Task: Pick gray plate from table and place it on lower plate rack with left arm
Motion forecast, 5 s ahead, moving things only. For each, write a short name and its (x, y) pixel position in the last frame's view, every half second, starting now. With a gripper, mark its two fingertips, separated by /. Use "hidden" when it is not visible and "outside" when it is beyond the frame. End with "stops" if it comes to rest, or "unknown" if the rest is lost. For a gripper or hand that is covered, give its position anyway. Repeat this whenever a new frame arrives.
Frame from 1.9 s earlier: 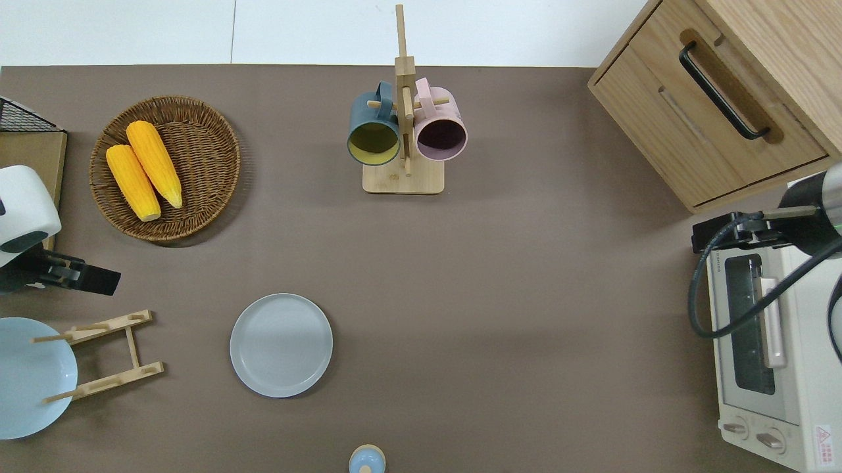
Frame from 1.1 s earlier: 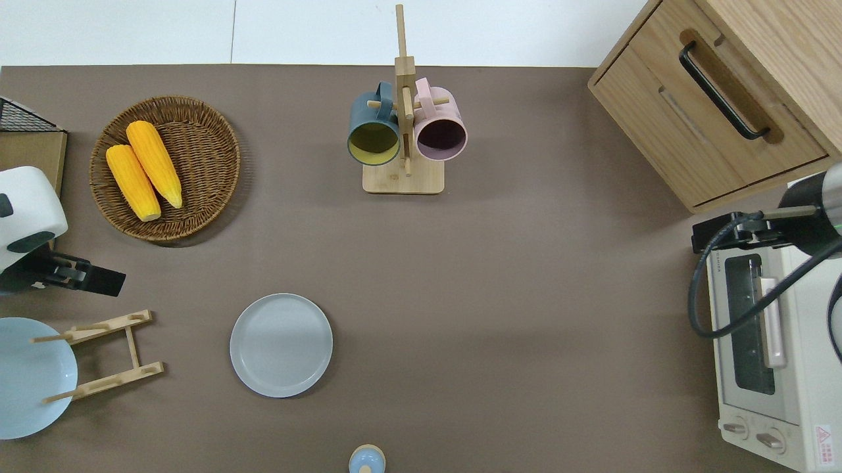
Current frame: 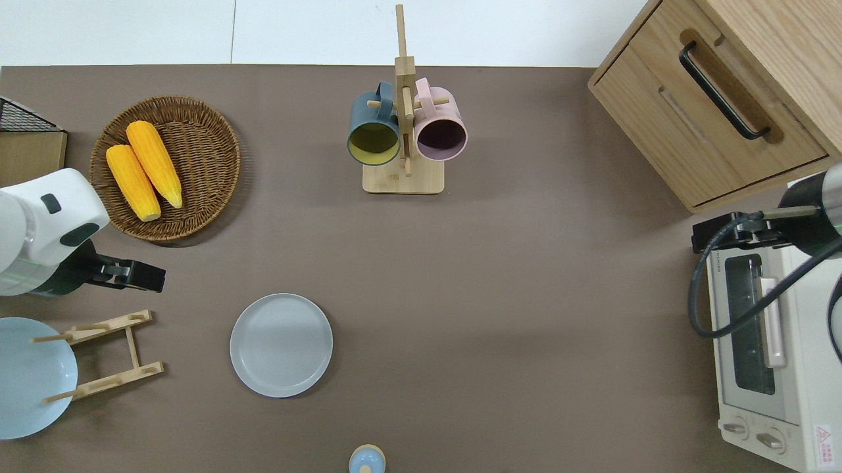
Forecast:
left gripper: (163, 281)/(157, 280) (182, 283)/(176, 282) (215, 295)/(211, 292) (242, 313)/(239, 311) (255, 335)/(254, 334) (266, 345)/(264, 344) (270, 348)/(266, 347) (263, 348)/(260, 348) (258, 347)/(257, 347) stops

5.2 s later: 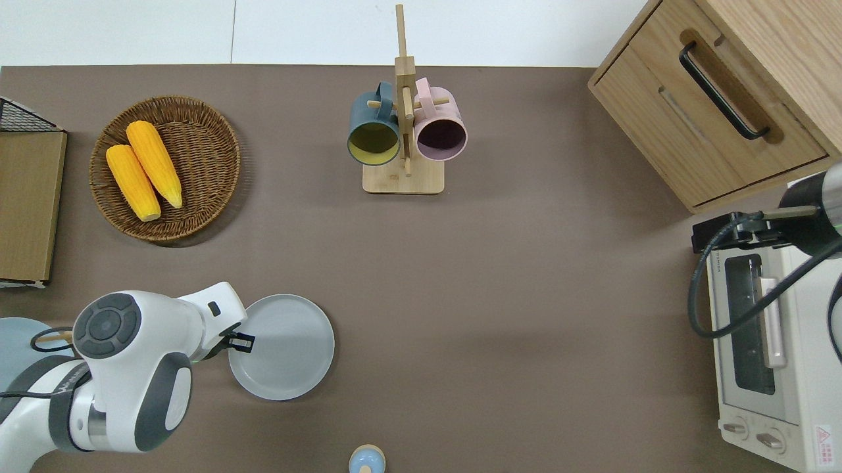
gray plate: (282, 347) (255, 344) (229, 342) (192, 343) (134, 352) (75, 360) (50, 359) (54, 353) hidden hidden hidden
left gripper: (253, 344)/(251, 344) (218, 338)/(217, 338) (184, 331)/(182, 331) (145, 329)/(144, 329) (98, 335)/(97, 335) (51, 341)/(50, 341) (28, 340)/(26, 340) (39, 335)/(38, 335) (66, 336)/(64, 336) (70, 337)/(69, 337) (72, 338)/(71, 338)

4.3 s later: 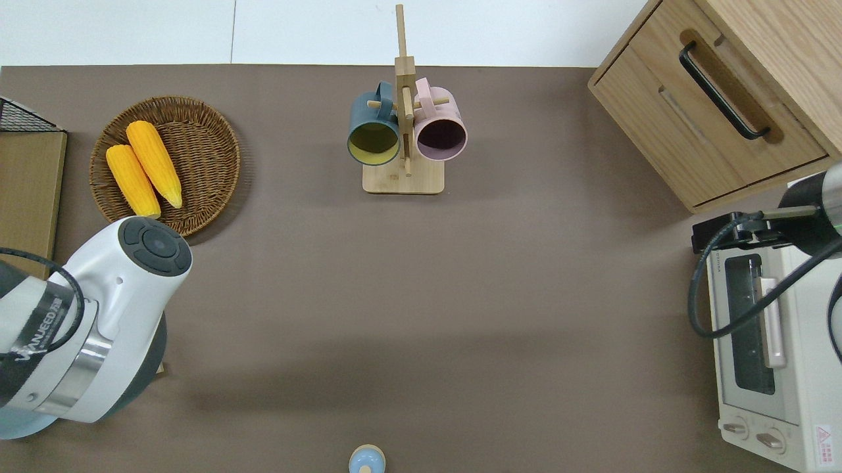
left gripper: (70, 336)/(68, 336) (72, 337)/(70, 337) (74, 338)/(72, 338) (76, 339)/(73, 339) (82, 336)/(70, 341) (89, 330)/(77, 336) (107, 318)/(95, 323) (156, 291)/(147, 292) (211, 267)/(201, 270) (245, 252)/(234, 259) (236, 252)/(226, 258)

